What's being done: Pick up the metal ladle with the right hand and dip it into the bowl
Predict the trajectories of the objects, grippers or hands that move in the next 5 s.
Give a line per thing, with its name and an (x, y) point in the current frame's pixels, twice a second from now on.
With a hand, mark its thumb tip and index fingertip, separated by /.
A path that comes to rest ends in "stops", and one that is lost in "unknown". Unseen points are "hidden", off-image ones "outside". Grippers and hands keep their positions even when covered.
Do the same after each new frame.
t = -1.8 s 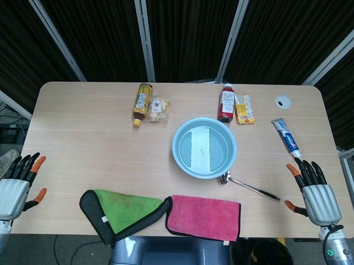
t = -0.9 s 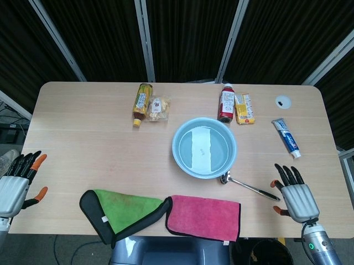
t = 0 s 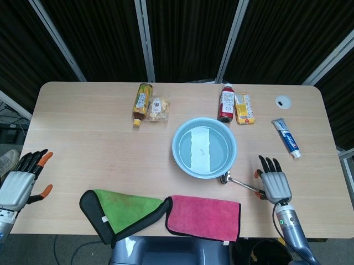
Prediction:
metal ladle: (248, 187) (248, 187) (248, 187) (248, 187) (248, 187) (248, 187) (248, 187) (250, 186) (257, 183) (270, 176) (276, 168)
left robot hand: (51, 185)/(52, 153) (52, 185)/(53, 153) (52, 186)/(53, 153) (51, 186)/(53, 153) (51, 185)/(52, 153) (51, 186)/(51, 152) (49, 186)/(50, 153) (48, 187)/(49, 153) (50, 187)/(50, 154) (53, 188)/(55, 155) (57, 189)/(60, 156)
right robot hand: (256, 193)/(256, 177) (254, 194)/(256, 179) (251, 195)/(253, 181) (249, 194)/(250, 182) (249, 192)/(249, 184) (249, 190)/(249, 185) (250, 190)/(250, 185) (252, 188)/(253, 184) (260, 186)/(261, 182) (275, 180)/(276, 176) (283, 173)/(284, 169)

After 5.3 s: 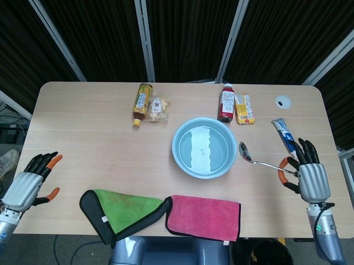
metal ladle: (272, 166) (249, 181) (235, 176) (220, 165) (222, 153) (226, 144) (227, 146) (223, 155) (220, 159) (218, 160) (218, 155)
left robot hand: (58, 188)/(61, 156) (56, 188)/(59, 155) (55, 188)/(58, 155) (52, 187)/(53, 153) (51, 186)/(51, 152) (51, 183)/(52, 151) (55, 183)/(57, 151) stops
right robot hand: (279, 171)/(280, 167) (252, 182)/(252, 178) (239, 177)/(239, 173) (226, 166)/(224, 161) (226, 154)/(225, 150) (229, 145)/(229, 140) (231, 146)/(229, 142) (227, 156)/(226, 152) (224, 160)/(223, 157) (224, 161)/(222, 157) (224, 155)/(223, 151)

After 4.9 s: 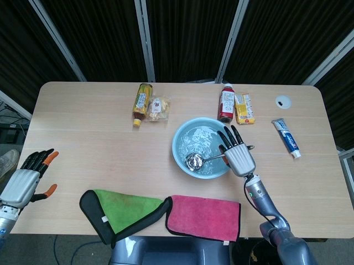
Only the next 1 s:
metal ladle: (218, 157) (219, 148) (225, 142)
right robot hand: (223, 157)/(222, 153) (225, 148)/(224, 144) (231, 143)/(230, 139)

